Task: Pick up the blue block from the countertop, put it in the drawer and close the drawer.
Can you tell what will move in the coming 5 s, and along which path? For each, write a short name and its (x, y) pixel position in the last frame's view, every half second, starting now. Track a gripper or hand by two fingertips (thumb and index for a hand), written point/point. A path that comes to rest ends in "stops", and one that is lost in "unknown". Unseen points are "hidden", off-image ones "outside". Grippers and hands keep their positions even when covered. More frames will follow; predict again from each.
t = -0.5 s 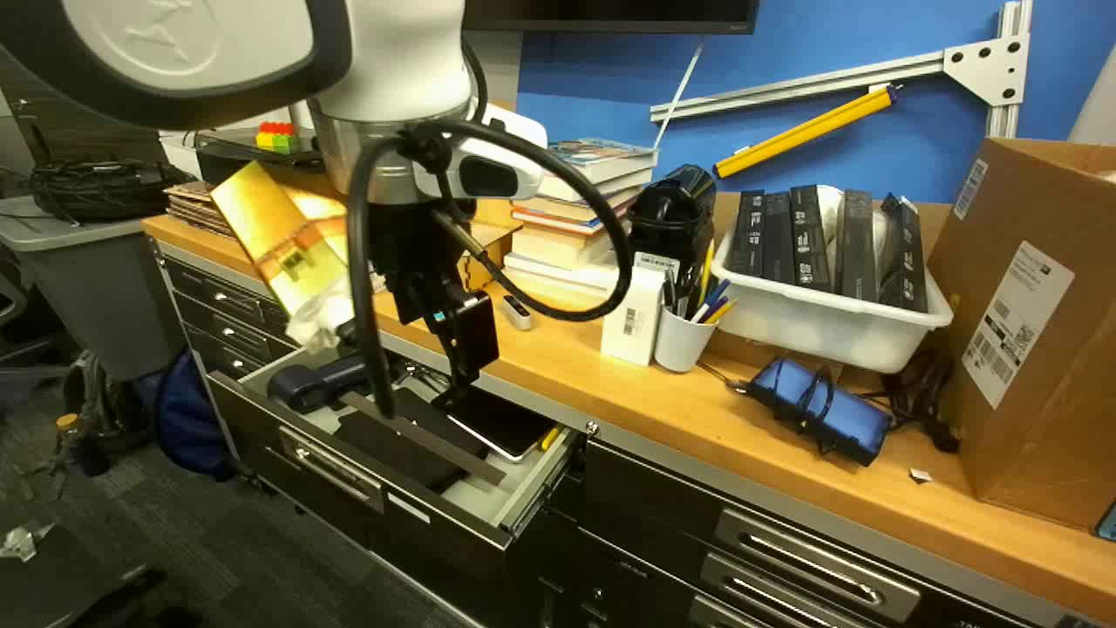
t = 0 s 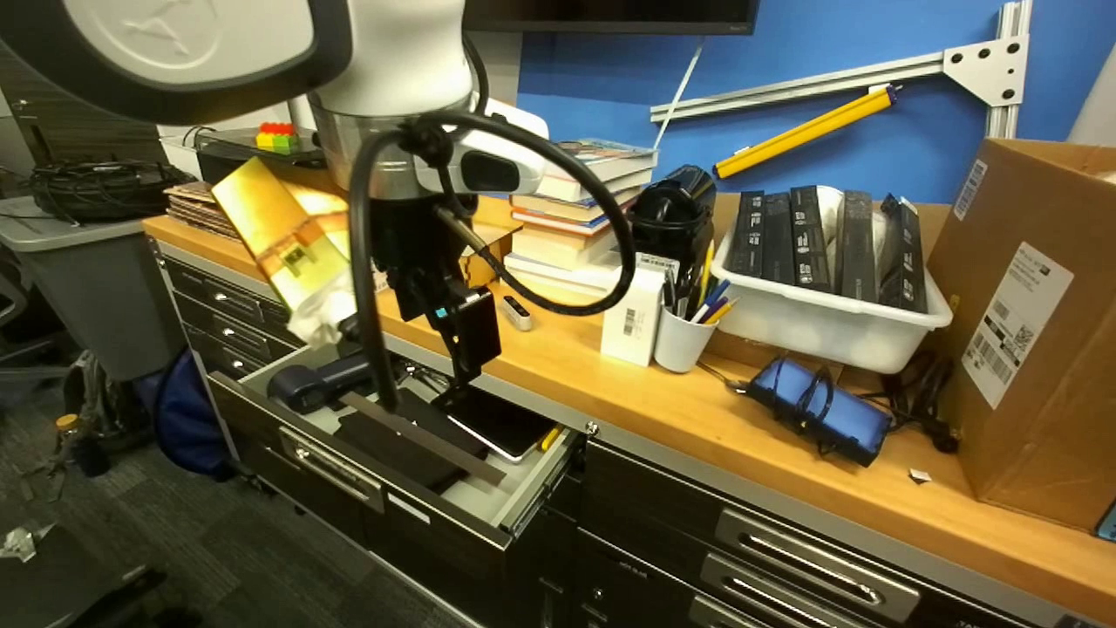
blue toy block: (434, 307) (434, 307) (434, 307) (434, 307) (434, 307) (434, 307) (434, 307) (434, 307) (440, 309) (446, 315) (439, 334)
gripper: (468, 378)/(416, 322) (468, 378)/(416, 322) (468, 378)/(416, 322) (469, 376)/(416, 322) (470, 284)/(411, 263) (438, 270)/(383, 266) (424, 284)/(373, 282) (427, 286)/(380, 290) (465, 292)/(423, 296) (470, 310)/(436, 310) (464, 328)/(433, 327)

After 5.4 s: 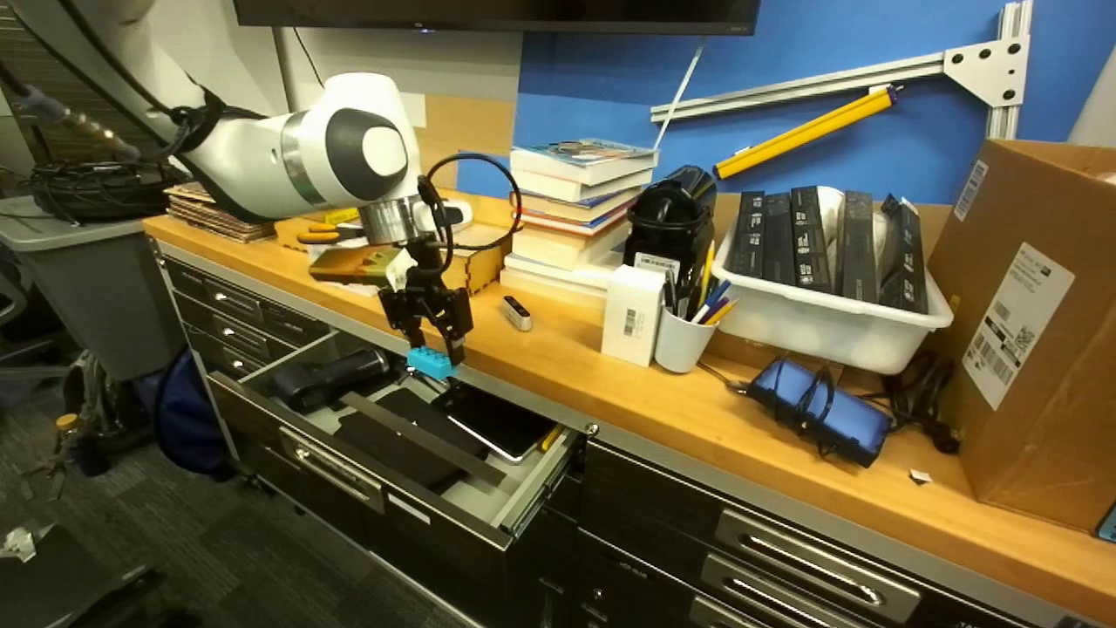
blue toy block: (429, 363) (403, 414) (410, 445) (410, 445) (410, 445) (414, 441) (432, 424) hidden hidden hidden hidden
black drawer with metal handle: (401, 443) (401, 443) (401, 443) (401, 443) (401, 443) (405, 440) (422, 423) (434, 412) (447, 402) stops
human hand: outside outside outside outside (11, 538)/(28, 525) (56, 518)/(80, 515) (56, 520)/(78, 515) (44, 524)/(64, 520) (31, 528)/(49, 524) outside outside
gripper: (458, 360)/(424, 356) (426, 415)/(392, 405) (427, 426)/(383, 412) (419, 473)/(375, 452) (380, 543)/(333, 515) (379, 514)/(334, 493) (407, 465)/(368, 449) (430, 414)/(396, 402) (438, 401)/(406, 389) (419, 412)/(385, 399) (373, 366)/(332, 346)

